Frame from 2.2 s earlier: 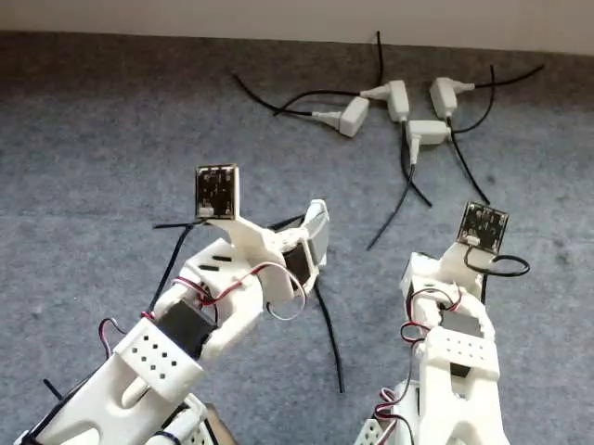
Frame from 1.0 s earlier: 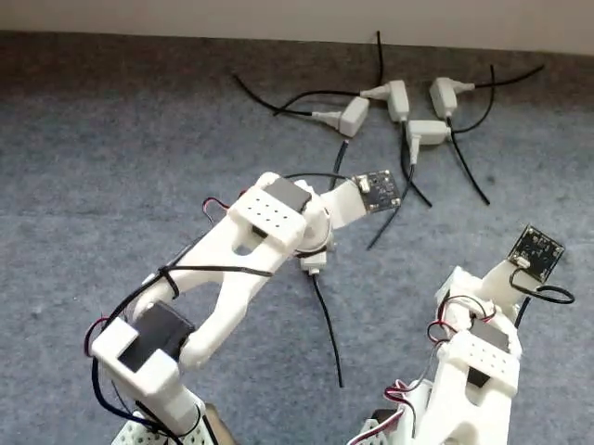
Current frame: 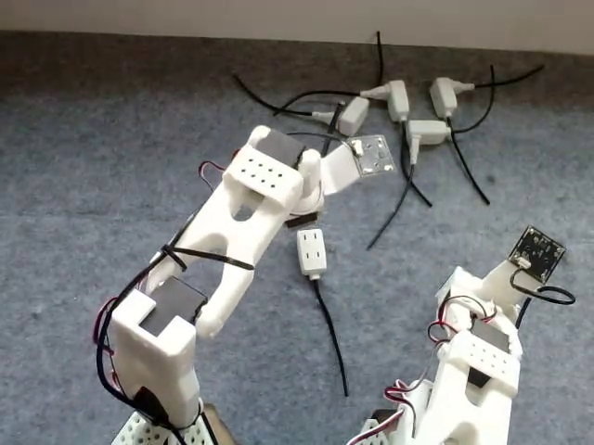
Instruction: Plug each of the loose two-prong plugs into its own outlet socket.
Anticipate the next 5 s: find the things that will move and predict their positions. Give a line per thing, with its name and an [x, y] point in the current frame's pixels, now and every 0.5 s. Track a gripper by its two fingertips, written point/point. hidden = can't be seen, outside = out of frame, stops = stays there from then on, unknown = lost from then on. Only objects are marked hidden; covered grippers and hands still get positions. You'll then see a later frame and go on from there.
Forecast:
white plug with black cord: [307, 213] [309, 219] [312, 224] [310, 228] [306, 229] [306, 231] [304, 232] [304, 232] [304, 232] [304, 232] [309, 226]
left gripper: [309, 223]/[301, 210] [311, 228]/[303, 215] [313, 233]/[306, 220] [312, 236]/[305, 222] [309, 237]/[301, 223] [311, 238]/[300, 222] [314, 229]/[297, 210] [288, 187]/[263, 171] [183, 170]/[153, 160] [173, 222]/[142, 218] [175, 237]/[147, 234]
right gripper: [449, 289]/[462, 297] [449, 289]/[462, 297] [449, 289]/[462, 297] [449, 289]/[462, 297] [449, 289]/[462, 297] [449, 289]/[463, 296] [444, 287]/[458, 294] [400, 279]/[421, 283] [324, 270]/[356, 267] [292, 262]/[327, 255] [295, 254]/[321, 248]

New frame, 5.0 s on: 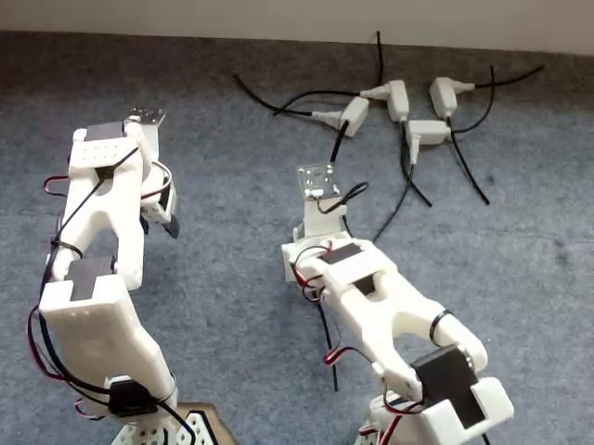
white plug with black cord: [309, 226] [402, 178] [463, 139] [473, 115] [482, 114] [488, 118] stops
white outlet socket with black cord: [307, 248] [390, 199] [440, 170] hidden hidden [468, 129] hidden hidden [468, 129] stops
left gripper: [175, 237]/[147, 234] [178, 248]/[150, 243] [181, 255]/[152, 250] [182, 257]/[155, 252] [202, 250]/[177, 245] [222, 243]/[200, 238] [222, 251]/[208, 247] [225, 281]/[211, 278] [211, 307]/[196, 304] [202, 320]/[188, 318] [199, 324]/[185, 322]
right gripper: [295, 254]/[321, 248] [379, 200]/[403, 203] [433, 157]/[457, 165] [443, 131]/[468, 138] [448, 127]/[475, 133] [450, 125]/[481, 131] [440, 127]/[478, 134] [406, 190]/[446, 191] [392, 275]/[424, 274] [400, 312]/[423, 314] [412, 320]/[429, 324]

